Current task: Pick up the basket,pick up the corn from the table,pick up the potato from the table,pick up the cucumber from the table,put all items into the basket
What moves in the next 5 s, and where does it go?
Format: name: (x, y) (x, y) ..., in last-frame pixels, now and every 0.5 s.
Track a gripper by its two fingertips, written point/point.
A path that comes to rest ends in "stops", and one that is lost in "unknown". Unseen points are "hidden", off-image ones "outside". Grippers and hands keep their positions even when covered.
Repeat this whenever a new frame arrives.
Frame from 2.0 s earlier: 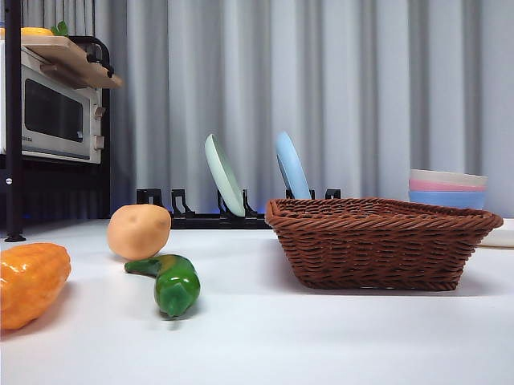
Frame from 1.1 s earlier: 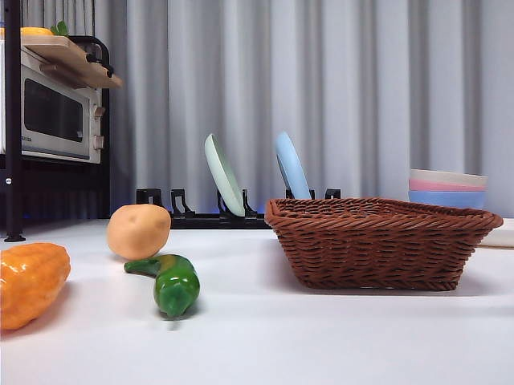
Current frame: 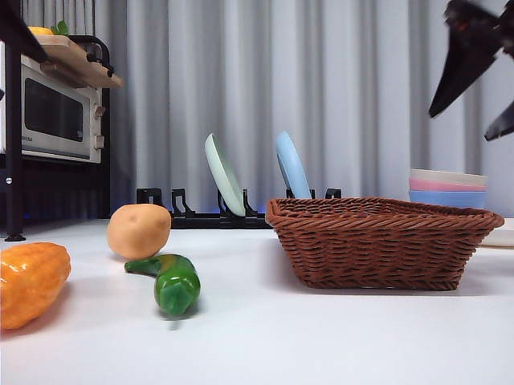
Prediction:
brown wicker basket: (382, 243) (382, 243) (388, 241) (402, 162) (413, 92) (414, 94) (399, 107) (364, 133) (324, 127) (330, 133) (332, 134)
tan potato: (139, 232) (139, 232) (139, 232) (139, 232) (139, 232) (138, 231) (147, 158) (178, 11) (301, 84) (299, 105) (345, 110)
left gripper: (2, 95)/(46, 60) (0, 96)/(48, 61) (0, 101)/(45, 64) (42, 140)/(102, 105) (101, 187)/(167, 161) (102, 229)/(174, 203) (117, 179)/(181, 157) (156, 30)/(201, 10) (270, 103)/(347, 95) (262, 119)/(353, 112) outside
right gripper: (431, 115)/(487, 138) (403, 174)/(458, 190) (416, 227)/(431, 231) (427, 137)/(439, 143) (443, 69)/(455, 74) (447, 69)/(459, 75) (428, 84)/(440, 89) (386, 112)/(398, 116) (353, 102)/(365, 107) (358, 107)/(370, 113) (361, 105)/(373, 111)

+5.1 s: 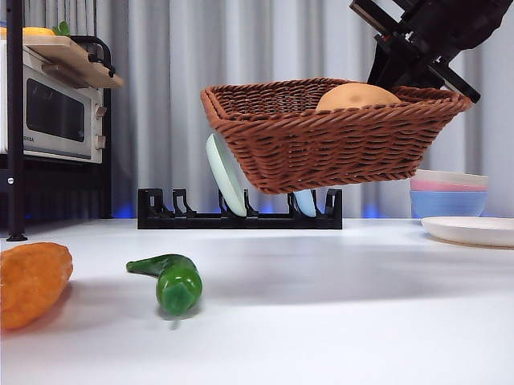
brown wicker basket: (333, 134) (334, 137) (337, 140) (343, 146) (321, 144) (305, 142) (319, 137) (345, 128) (369, 130) (371, 130) (347, 135)
tan potato: (358, 111) (361, 113) (365, 114) (370, 121) (351, 117) (336, 111) (347, 112) (368, 115) (392, 113) (394, 112) (372, 109)
orange bumpy vegetable: (24, 286) (24, 286) (24, 286) (25, 189) (138, 22) (229, 84) (265, 124) (299, 130) (321, 133) (323, 132) (294, 133)
green pepper: (170, 282) (170, 282) (170, 282) (170, 282) (170, 282) (170, 282) (170, 282) (170, 282) (170, 282) (136, 290) hidden
left gripper: outside (0, 194)/(100, 178) (0, 279)/(106, 267) (0, 202)/(80, 200) (111, 29)/(182, 11) (209, 70)/(271, 32) (174, 125)/(249, 84) (87, 173)/(183, 143) (128, 286)/(222, 273) (141, 284)/(181, 295) outside
right gripper: (361, 104)/(373, 110) (362, 105)/(374, 111) (365, 106)/(377, 112) (369, 110)/(381, 116) (349, 105)/(361, 111) (335, 101)/(347, 106) (351, 99)/(363, 105) (377, 98)/(389, 104) (401, 99)/(413, 105) (403, 99)/(415, 104) (376, 98)/(388, 104)

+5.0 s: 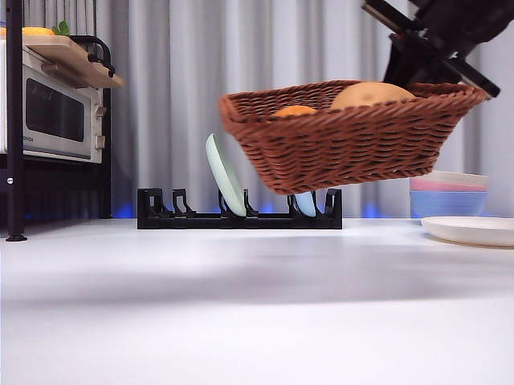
brown wicker basket: (349, 135) (300, 133) (288, 129) (297, 242) (310, 245) stops
tan potato: (373, 110) (331, 95) (318, 93) (324, 217) (336, 224) stops
orange bumpy vegetable: (296, 134) (237, 123) (225, 119) (252, 234) (265, 237) stops
left gripper: outside (219, 68)/(250, 68) (202, 55)/(270, 15) outside outside outside (0, 92)/(67, 58) (0, 121)/(64, 88) (0, 121)/(56, 86) outside outside
right gripper: (378, 99)/(390, 104) (333, 90)/(345, 96) (324, 88)/(336, 94) (350, 214)/(362, 219) (334, 171)/(396, 198) (402, 14)/(430, 24) (463, 0)/(488, 4) outside outside outside outside

